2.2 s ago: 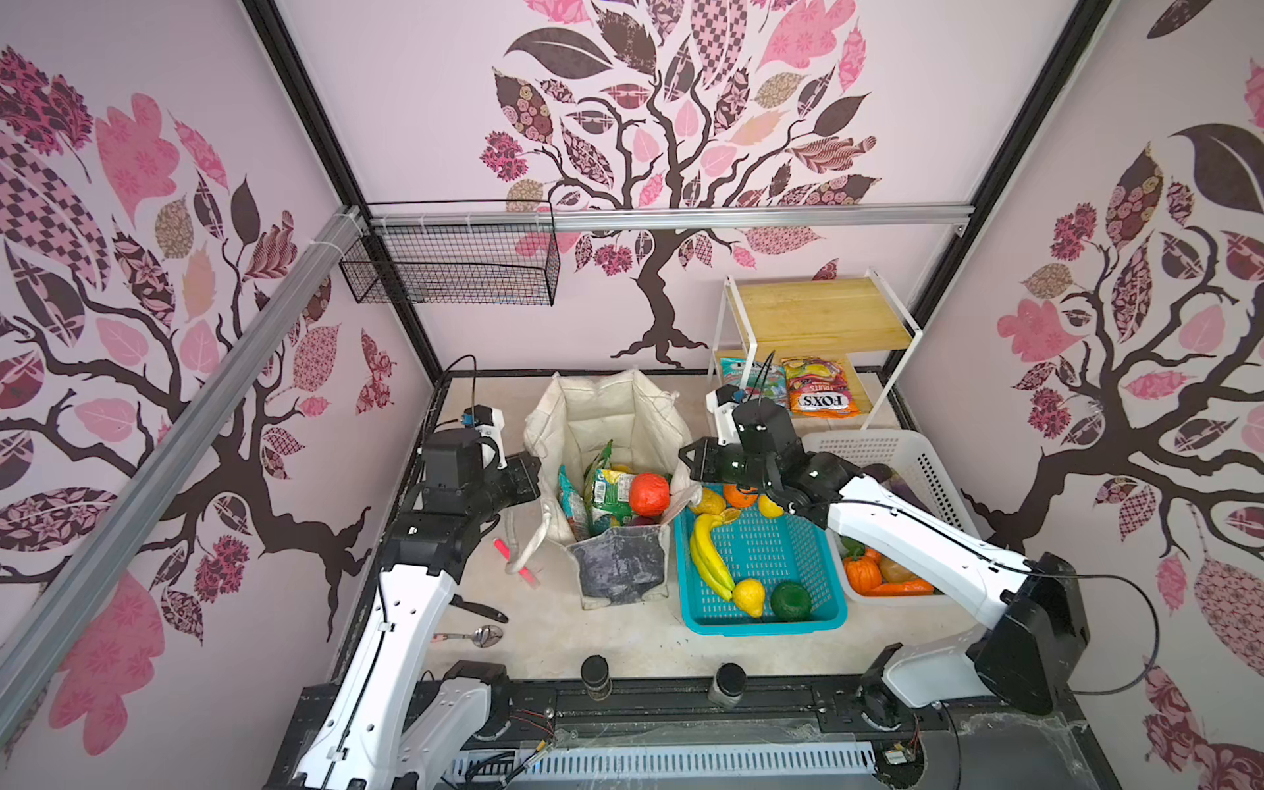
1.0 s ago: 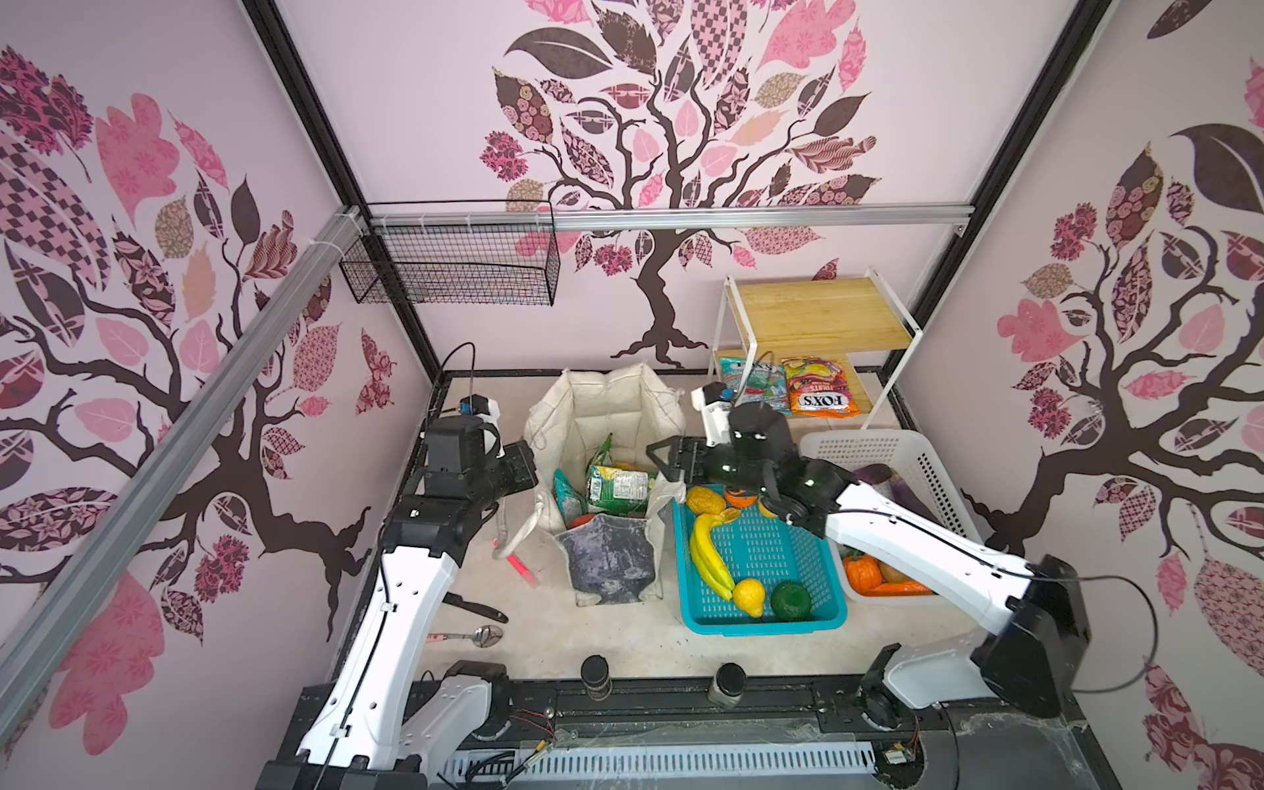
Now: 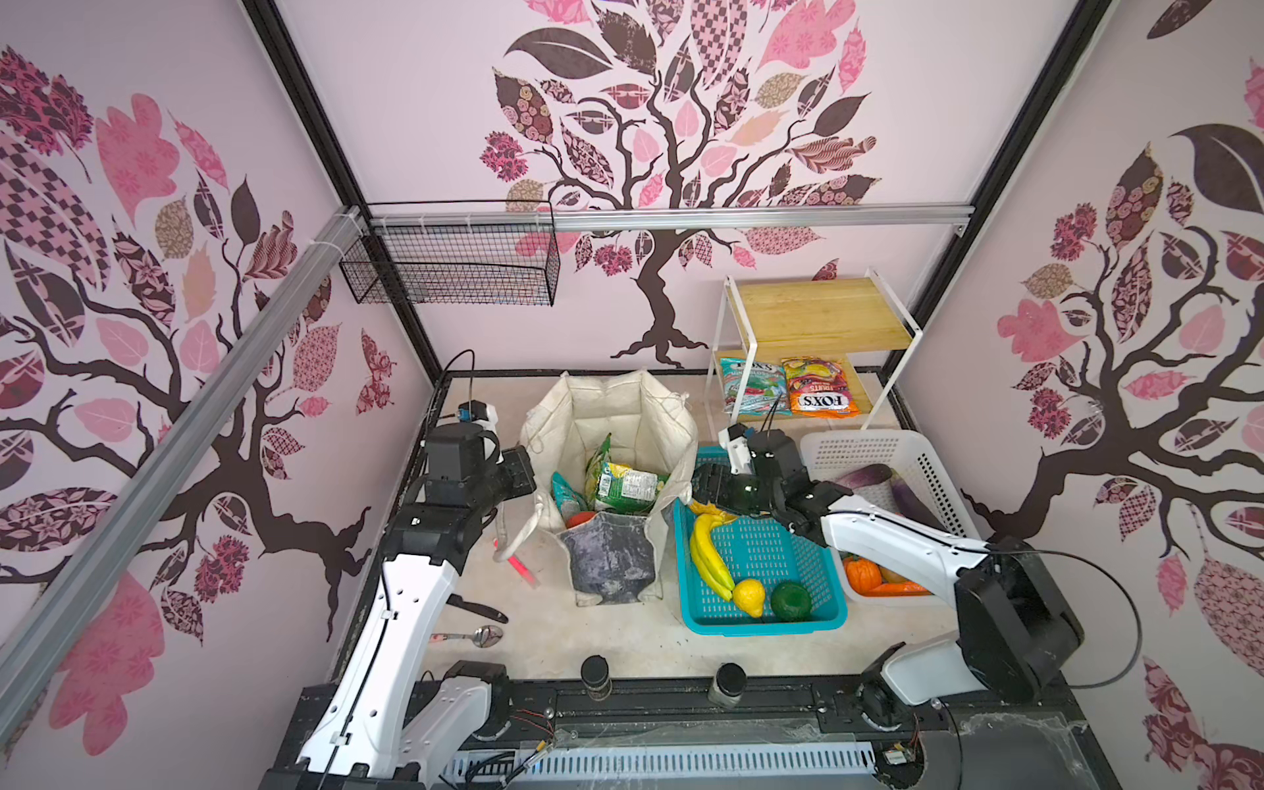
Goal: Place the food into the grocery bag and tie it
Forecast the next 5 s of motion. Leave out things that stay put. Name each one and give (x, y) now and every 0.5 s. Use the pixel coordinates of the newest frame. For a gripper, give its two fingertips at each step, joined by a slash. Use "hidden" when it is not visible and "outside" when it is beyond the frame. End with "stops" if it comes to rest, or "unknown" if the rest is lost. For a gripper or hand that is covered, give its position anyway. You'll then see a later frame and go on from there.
robot's left gripper: (525, 458)/(526, 457) (525, 460)/(526, 460) (525, 460)/(526, 460) (526, 462)/(526, 462) (542, 456)/(543, 456) (499, 437)/(538, 427) (451, 490)/(486, 468) (469, 542)/(495, 510) (504, 551)/(512, 520) (515, 524)/(513, 517) (468, 466)/(468, 465)
robot's right gripper: (679, 482)/(700, 491) (663, 487)/(676, 494) (669, 490)/(672, 491) (706, 424)/(710, 425) (693, 424)/(697, 424) (706, 437)/(711, 437) (734, 445)/(738, 445) stops

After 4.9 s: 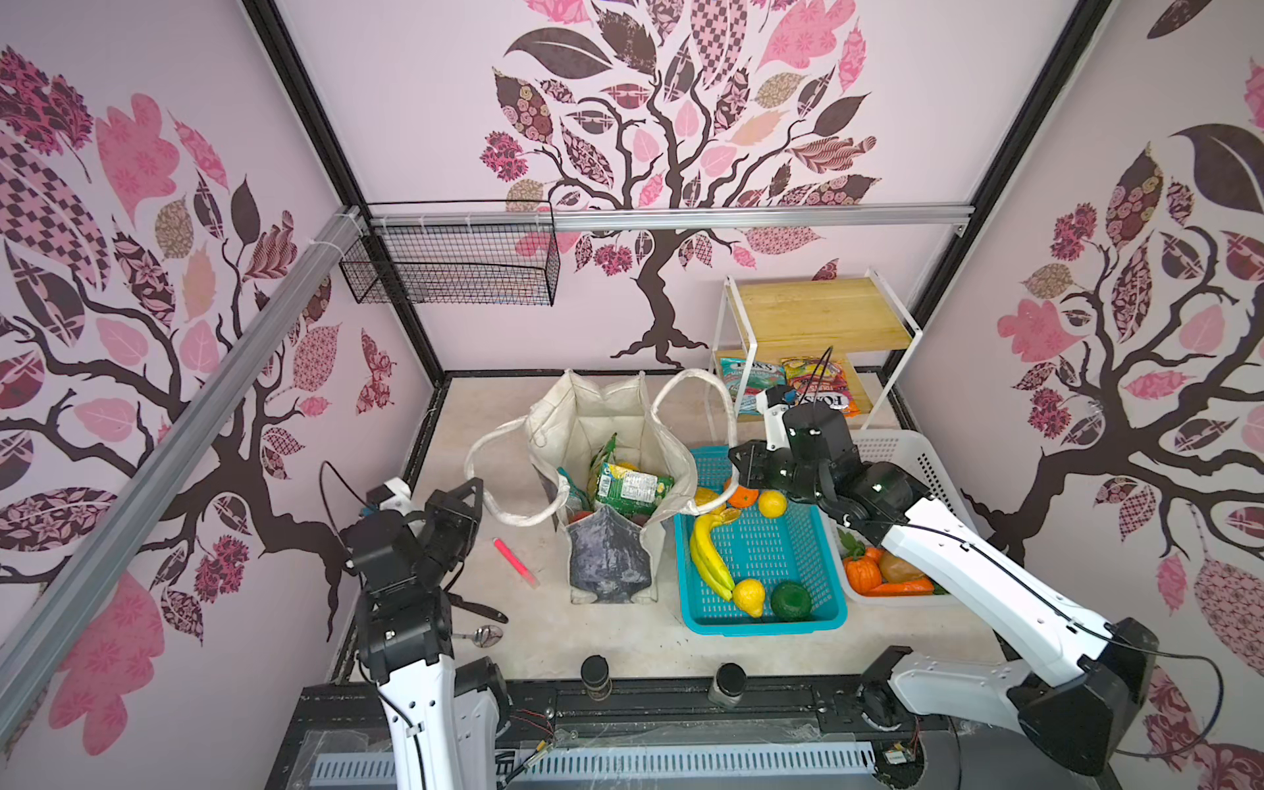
cream canvas grocery bag: (610, 486) (616, 482) (618, 486) (611, 488) (604, 489) (599, 490) (598, 490) (610, 491) (627, 500) stops
green snack packet: (628, 484) (630, 486) (630, 490) (623, 490) (616, 490) (613, 483) (612, 482) (616, 490) (633, 508) stops
robot's left gripper: (479, 484)/(480, 483) (521, 416)/(522, 415) (582, 416)/(583, 415) (572, 437)/(576, 436) (543, 452)/(571, 446) (513, 451)/(567, 439) (487, 462)/(538, 443) (578, 420)/(592, 416) (641, 412)/(651, 410) (646, 418)/(682, 422) (605, 390)/(659, 401)
robot's right gripper: (729, 453)/(733, 453) (699, 423)/(703, 422) (619, 465)/(622, 463) (594, 492)/(596, 489) (587, 495)/(589, 492) (586, 495)/(588, 492) (588, 494)/(589, 491) (594, 501)/(596, 497) (623, 498)/(624, 494) (637, 487)/(638, 483) (636, 486)/(637, 482)

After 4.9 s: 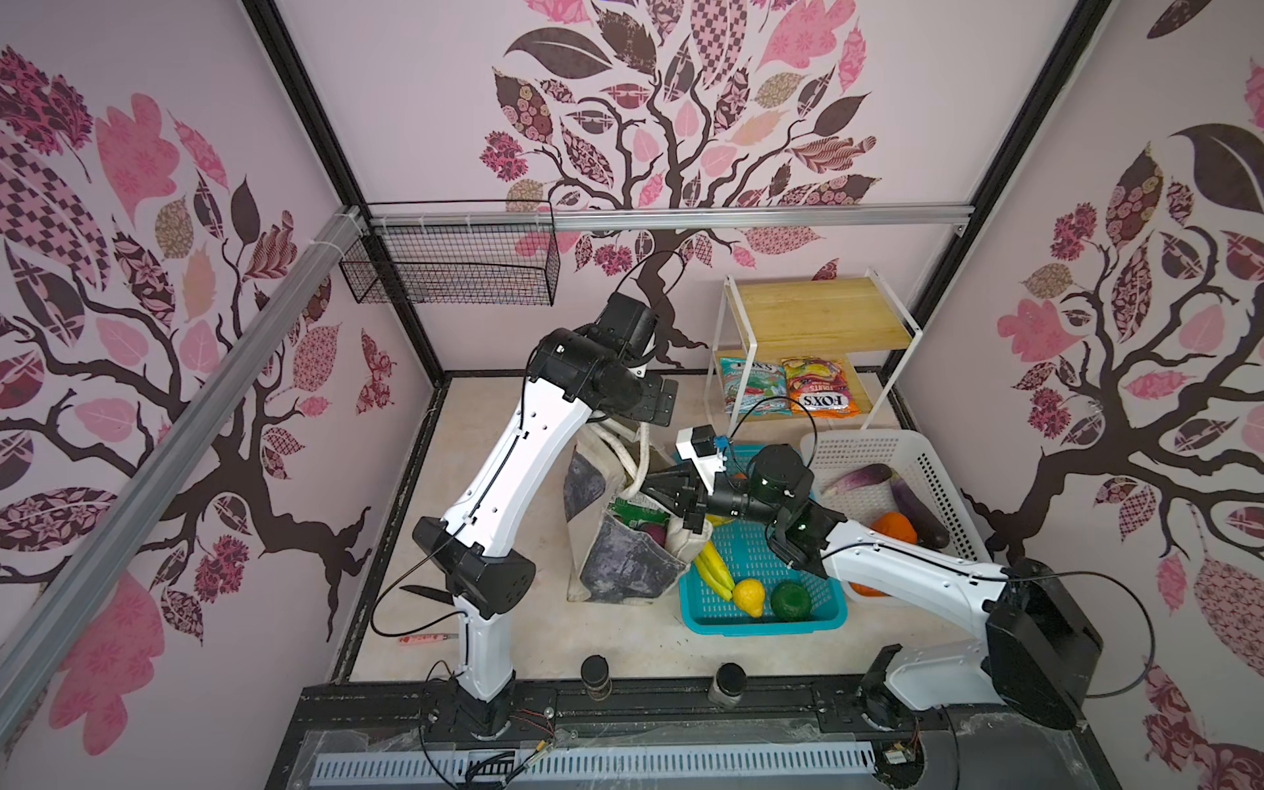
robot's left gripper: (608, 395)/(661, 406) (585, 378)/(641, 389) (529, 378)/(581, 370) (559, 430)/(592, 396) (600, 424)/(614, 403) (606, 404)/(607, 403) (606, 394)/(607, 393) (604, 393)/(606, 392) (613, 401)/(614, 400) stops
robot's right gripper: (637, 486)/(638, 482) (634, 483)/(635, 479) (634, 484)/(635, 480) (634, 487)/(635, 483) (634, 488)/(635, 484) (634, 488)/(635, 484) (649, 479)/(662, 449) (663, 458)/(677, 426) (631, 486)/(636, 456) (623, 506)/(623, 464) (599, 517)/(594, 475)

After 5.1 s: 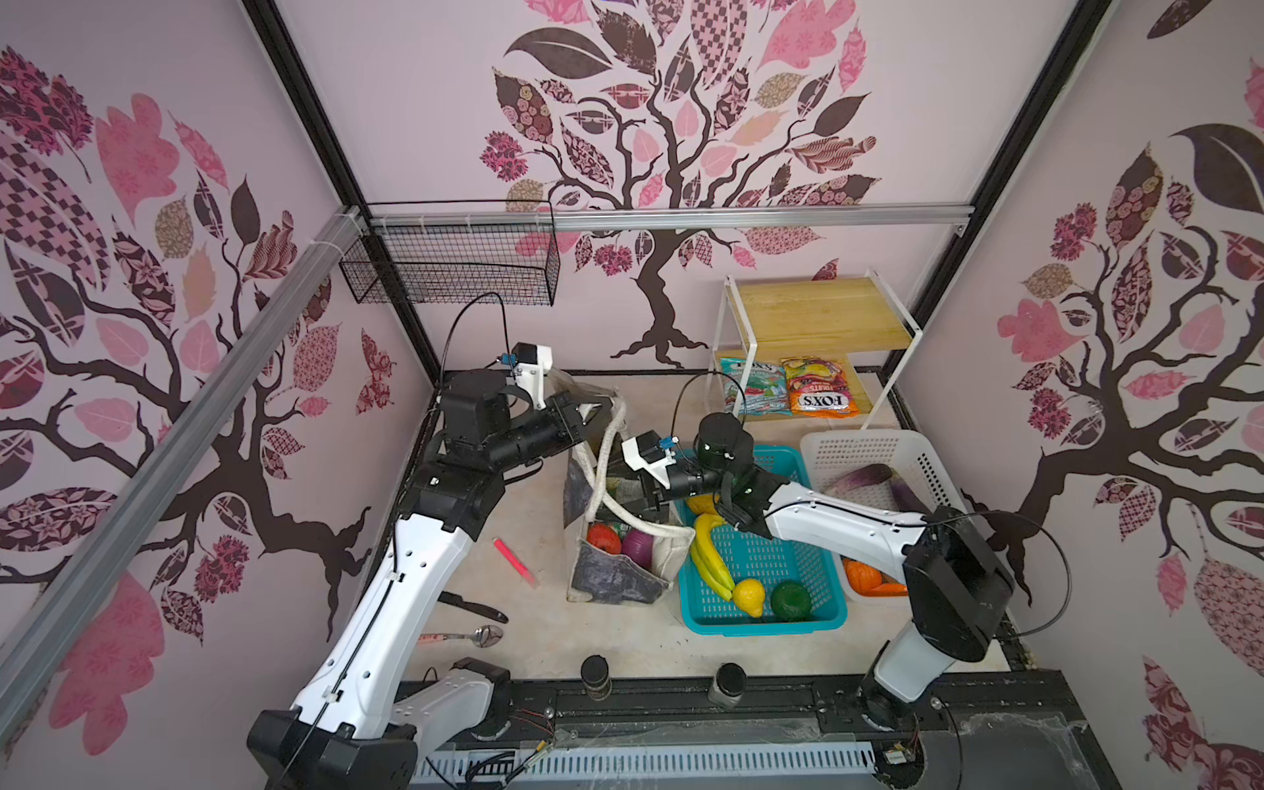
cream canvas grocery bag: (624, 494) (622, 494) (618, 496) (616, 497) (612, 510) (612, 509) (602, 495) (590, 481) (589, 474) (582, 466) (577, 459)
robot's left gripper: (606, 404)/(608, 403) (602, 406)/(604, 405) (604, 408)/(605, 408) (554, 431)/(556, 430) (538, 451)/(540, 449) (524, 449)/(526, 448) (482, 419)/(484, 418) (476, 419)/(478, 418) (481, 387)/(483, 385) (467, 362)/(469, 360) (461, 383)/(463, 381)
robot's right gripper: (595, 518)/(588, 477) (591, 528)/(584, 482) (572, 518)/(571, 512) (598, 488)/(600, 483) (616, 464)/(619, 460) (620, 442)/(623, 439) (625, 419)/(629, 417) (646, 421)/(650, 420) (652, 419)/(656, 418) (643, 414)/(647, 413) (647, 399)/(651, 398)

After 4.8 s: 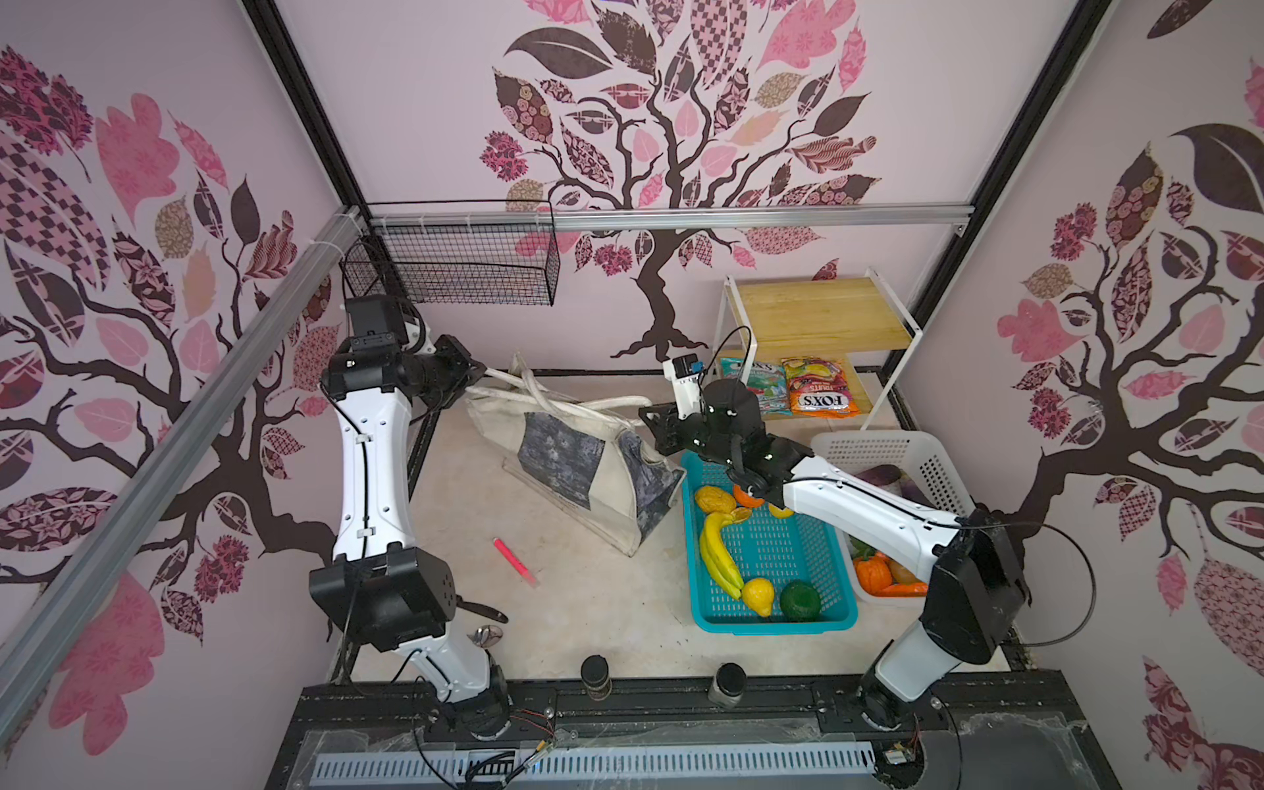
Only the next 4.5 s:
robot's left gripper: (468, 371)/(470, 369) (448, 398)/(450, 396) (456, 401)/(457, 400) (426, 397)/(442, 378) (423, 453)/(460, 418) (470, 486)/(520, 469) (468, 491)/(517, 479) (475, 485)/(522, 476) (481, 476)/(526, 469) (485, 473)/(530, 468)
robot's right gripper: (647, 411)/(651, 410) (637, 394)/(641, 393) (635, 398)/(638, 397) (663, 394)/(690, 388) (697, 400)/(740, 388) (791, 464)/(841, 467) (808, 482)/(859, 486) (809, 470)/(858, 475) (810, 457)/(858, 463) (810, 457)/(858, 463)

